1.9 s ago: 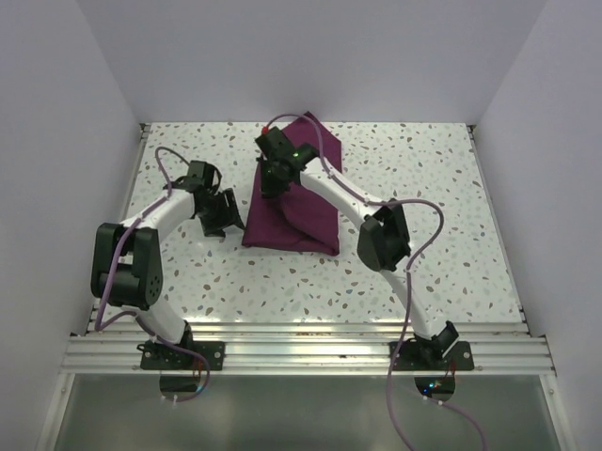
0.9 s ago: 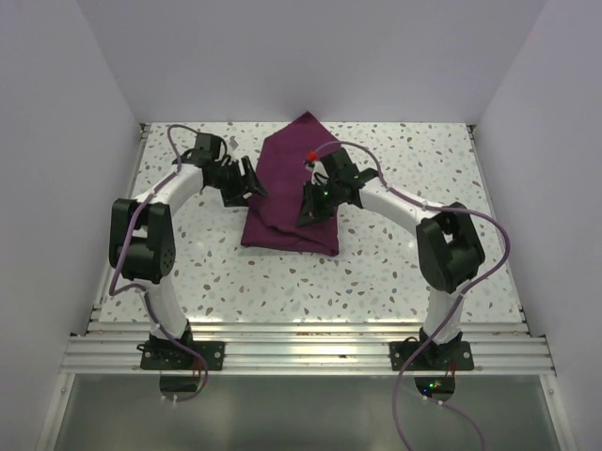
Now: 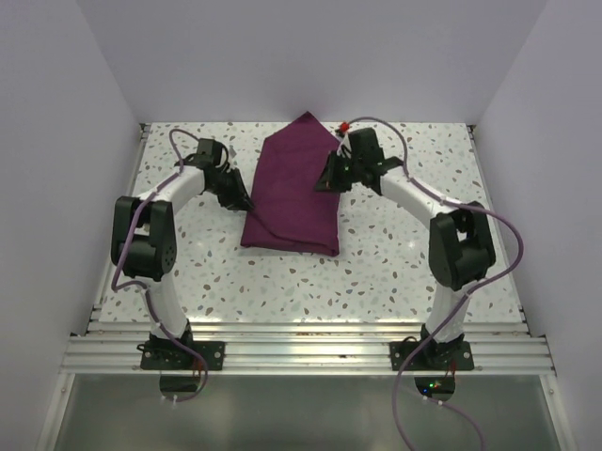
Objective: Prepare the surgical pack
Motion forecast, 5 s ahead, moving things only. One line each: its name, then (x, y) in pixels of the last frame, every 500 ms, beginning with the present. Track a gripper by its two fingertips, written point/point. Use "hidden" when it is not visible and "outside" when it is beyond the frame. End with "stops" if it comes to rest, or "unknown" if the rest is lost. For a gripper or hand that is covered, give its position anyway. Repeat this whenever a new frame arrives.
robot's left gripper: (250, 208)/(254, 207) (240, 183)/(252, 179) (270, 163)/(271, 163) (271, 175)/(271, 175) (265, 191)/(265, 191) (260, 204)/(260, 204) (264, 176)/(265, 175) (254, 165)/(260, 161) (246, 159)/(257, 153) (259, 153)/(262, 152) (258, 146)/(258, 146)
robot's right gripper: (314, 189)/(315, 189) (324, 172)/(324, 172) (319, 170)/(319, 170) (322, 182)/(322, 182) (324, 190)/(325, 190) (328, 200)/(328, 200) (321, 175)/(321, 175) (327, 157)/(328, 159) (329, 148)/(337, 156) (327, 153)/(329, 155) (328, 153)/(328, 153)

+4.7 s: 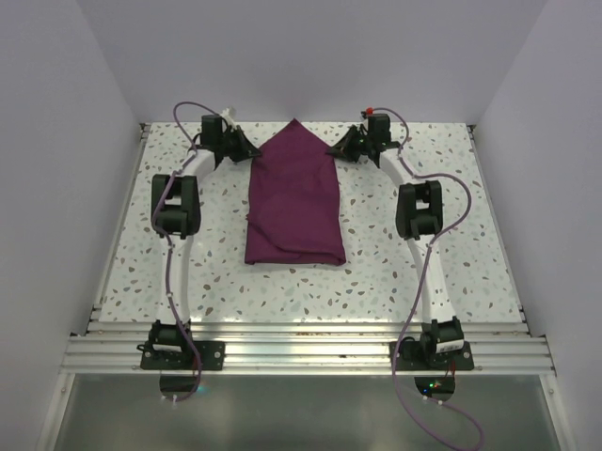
maroon wrapping cloth: (294, 200) (294, 203) (295, 221) (297, 244) (297, 246) (297, 246) (297, 246) (298, 252) (300, 261) stops
robot's left gripper: (260, 153)/(260, 153) (259, 150)/(259, 150) (249, 195)/(249, 195) (254, 244)/(254, 244) (239, 239)/(254, 237) (227, 231)/(244, 228) (226, 233)/(243, 230) (221, 233)/(238, 229) (220, 241)/(237, 236) (226, 255)/(235, 251) (225, 272)/(237, 266)
robot's right gripper: (327, 154)/(327, 154) (331, 145)/(331, 145) (340, 192)/(340, 192) (345, 238)/(345, 238) (337, 210)/(357, 213) (295, 200)/(311, 201) (291, 210)/(297, 211) (290, 212)/(291, 212) (306, 310)/(328, 303) (346, 281)/(346, 281) (347, 303)/(347, 303)

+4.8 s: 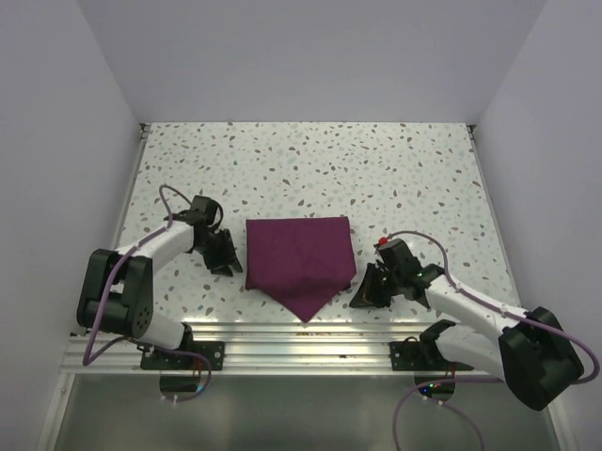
maroon wrapping cloth: (300, 261) (292, 248) (285, 237) (281, 233) (279, 232) (278, 231) (278, 230) (273, 232) (267, 234) (261, 236) (261, 236)
robot's left gripper: (233, 273)/(241, 269) (210, 255)/(226, 247) (257, 236)/(281, 241) (277, 247)/(296, 258) (284, 253)/(291, 257) (289, 251)/(289, 251) (291, 248)/(291, 248) (285, 247)/(285, 247) (279, 250)/(279, 250) (284, 251)/(285, 251) (271, 223)/(291, 233)
robot's right gripper: (350, 304)/(350, 304) (331, 291)/(331, 291) (328, 214)/(332, 216) (350, 254)/(368, 264) (351, 260)/(369, 270) (328, 248)/(345, 259) (313, 241)/(314, 241) (281, 236)/(281, 236) (268, 229)/(268, 229) (289, 219)/(294, 224) (305, 221)/(307, 222)

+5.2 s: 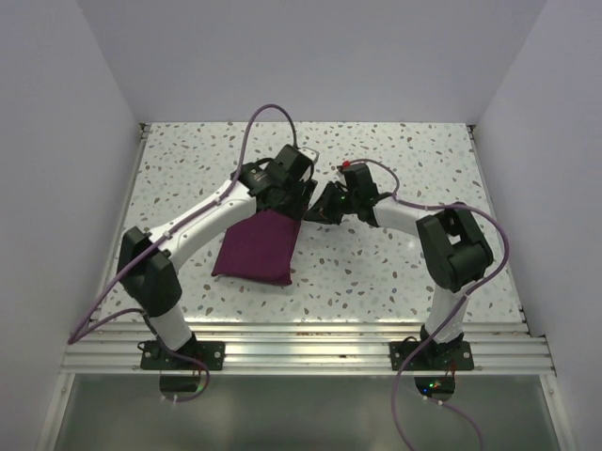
robot's left gripper: (279, 205)/(300, 214) (280, 214)/(299, 224) (284, 217)/(285, 217) (286, 218)/(287, 218) (281, 214)/(295, 221) (285, 209)/(290, 210) (293, 245)/(294, 246) (288, 269)/(288, 269) (295, 267)/(296, 267) (284, 283)/(284, 283) (275, 283)/(275, 283)
robot's right gripper: (304, 217)/(305, 218) (305, 213)/(305, 213) (299, 214)/(299, 214) (289, 211)/(289, 211) (293, 207)/(294, 207) (315, 188)/(315, 188) (287, 205)/(287, 205) (305, 211)/(305, 211) (287, 214)/(287, 214) (302, 235)/(302, 235) (293, 204)/(293, 204)

